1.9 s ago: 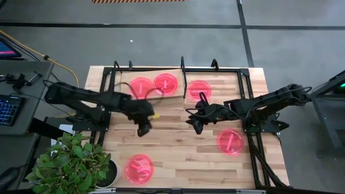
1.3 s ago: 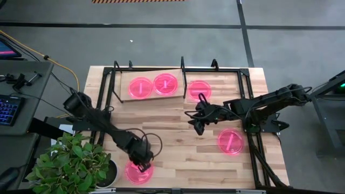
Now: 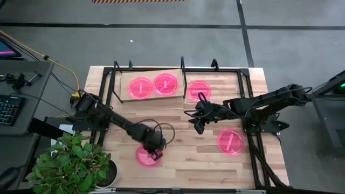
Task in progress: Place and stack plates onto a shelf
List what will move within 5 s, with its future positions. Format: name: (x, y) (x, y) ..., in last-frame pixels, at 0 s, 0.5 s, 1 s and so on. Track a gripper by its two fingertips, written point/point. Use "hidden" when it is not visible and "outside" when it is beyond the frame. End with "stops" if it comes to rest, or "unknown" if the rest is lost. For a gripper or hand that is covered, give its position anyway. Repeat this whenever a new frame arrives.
pink plastic plate: (149, 154) (153, 148) (158, 142) (158, 142) (158, 142) (160, 144) (163, 147) (163, 147) (164, 147) (163, 130) (158, 103)
robot's left gripper: (153, 149)/(153, 149) (161, 134)/(161, 134) (148, 128)/(148, 128) (144, 131)/(144, 132) (144, 130)/(148, 133) (148, 133)/(152, 136) (150, 136)/(153, 139) (154, 138)/(157, 141) (155, 138)/(155, 138) (155, 122)/(155, 122) (147, 98)/(147, 98)
robot's right gripper: (189, 121)/(191, 117) (189, 119)/(191, 116) (187, 116)/(190, 113) (187, 114)/(189, 111) (187, 112)/(190, 109) (186, 111)/(190, 108) (186, 111)/(190, 108) (187, 110)/(190, 107) (187, 110)/(190, 108) (186, 111)/(189, 108) (189, 110)/(192, 107)

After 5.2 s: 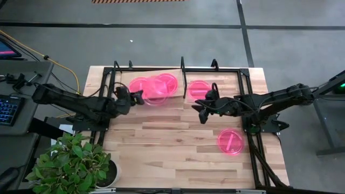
pink plastic plate: (155, 91) (145, 90) (141, 88) stops
robot's left gripper: (143, 91)/(143, 91) (135, 93)/(135, 93) (127, 88)/(127, 88) (127, 91)/(128, 90) (128, 91)/(132, 88) (148, 106)/(145, 110) (147, 104)/(145, 108) (147, 101)/(145, 105) (147, 99)/(145, 102) stops
robot's right gripper: (192, 106)/(195, 102) (193, 107)/(196, 104) (194, 108)/(197, 104) (193, 107)/(196, 104) (192, 107)/(195, 104) (189, 97)/(192, 95) (211, 94)/(216, 94) (213, 92)/(217, 94) (208, 88)/(211, 90) (206, 89)/(206, 90) (217, 88)/(218, 88)

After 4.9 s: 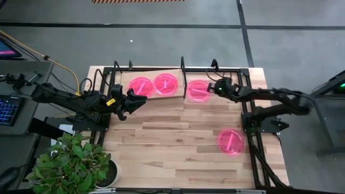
pink plastic plate: (198, 91) (198, 91) (198, 91) (198, 91) (206, 94) (199, 104) (182, 117) (169, 113) (165, 95) (166, 95) (168, 94)
robot's left gripper: (147, 98)/(146, 101) (147, 98)/(145, 101) (147, 98)/(145, 101) (147, 98)/(146, 101) (147, 98)/(146, 101) (147, 98)/(146, 101) (146, 95)/(145, 98) (143, 86)/(142, 89) (141, 88)/(139, 91) (141, 88)/(139, 92) (141, 91)/(139, 94)
robot's right gripper: (214, 88)/(214, 88) (217, 94)/(217, 94) (208, 96)/(212, 99) (206, 97)/(208, 98) (215, 96)/(216, 96) (219, 98)/(219, 98) (204, 123)/(204, 123) (178, 106)/(178, 106) (177, 96)/(177, 96) (179, 95)/(179, 95) (180, 95)/(180, 95)

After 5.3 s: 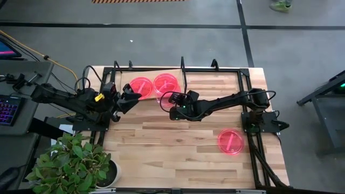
pink plastic plate: (169, 94) (168, 88) (167, 85) (165, 85) (161, 84) stops
pink plastic plate: (231, 142) (231, 142) (231, 142) (231, 142) (231, 142) (231, 142) (228, 142) (223, 143) (218, 143) (183, 133) (183, 133)
robot's left gripper: (141, 95)/(139, 100) (140, 97)/(137, 102) (140, 92)/(137, 97) (140, 91)/(137, 96) (140, 91)/(137, 96) (140, 92)/(137, 96) (142, 93)/(140, 98) (147, 95)/(145, 99) (156, 117)/(156, 122) (157, 123)/(157, 128) (164, 123)/(166, 126)
robot's right gripper: (180, 95)/(180, 95) (180, 92)/(180, 92) (178, 89)/(178, 89) (176, 87)/(177, 88) (171, 89)/(175, 93) (173, 109)/(178, 108) (219, 141)/(224, 138) (235, 143)/(236, 143) (220, 145)/(220, 145) (179, 133)/(179, 133) (210, 128)/(210, 128)

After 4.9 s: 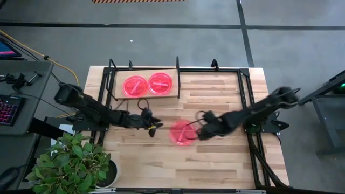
pink plastic plate: (183, 133) (183, 133) (183, 133) (183, 135) (174, 129) (150, 105) (140, 89) (134, 85) stops
robot's left gripper: (161, 122)/(163, 125) (171, 122)/(174, 124) (171, 123)/(174, 125) (172, 129)/(175, 131) (170, 122)/(170, 122) (138, 106)/(138, 106) (130, 94)/(130, 94) (124, 89)/(124, 89) (123, 90)/(123, 90) (122, 90)/(125, 89) (145, 97)/(147, 97)
robot's right gripper: (204, 128)/(204, 128) (213, 129)/(215, 128) (213, 129)/(214, 128) (213, 128)/(215, 127) (212, 126)/(214, 125) (212, 124)/(214, 124) (211, 124)/(213, 124) (211, 125)/(212, 124) (210, 124)/(212, 124) (210, 123)/(212, 123) (205, 125)/(207, 125)

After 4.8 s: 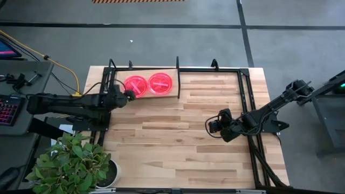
robot's left gripper: (130, 93)/(133, 92) (147, 103)/(146, 105) (139, 108)/(139, 108) (132, 109)/(132, 109) (132, 110)/(132, 110) (134, 109)/(134, 109) (135, 103)/(135, 103) stops
robot's right gripper: (209, 124)/(211, 123) (196, 126)/(197, 124) (192, 113)/(192, 111) (192, 109)/(193, 107) (192, 111)/(193, 109) (202, 117)/(202, 116) (214, 119)/(214, 119) (212, 114)/(212, 114) (211, 113)/(211, 113) (212, 109)/(212, 109) (212, 110)/(212, 110)

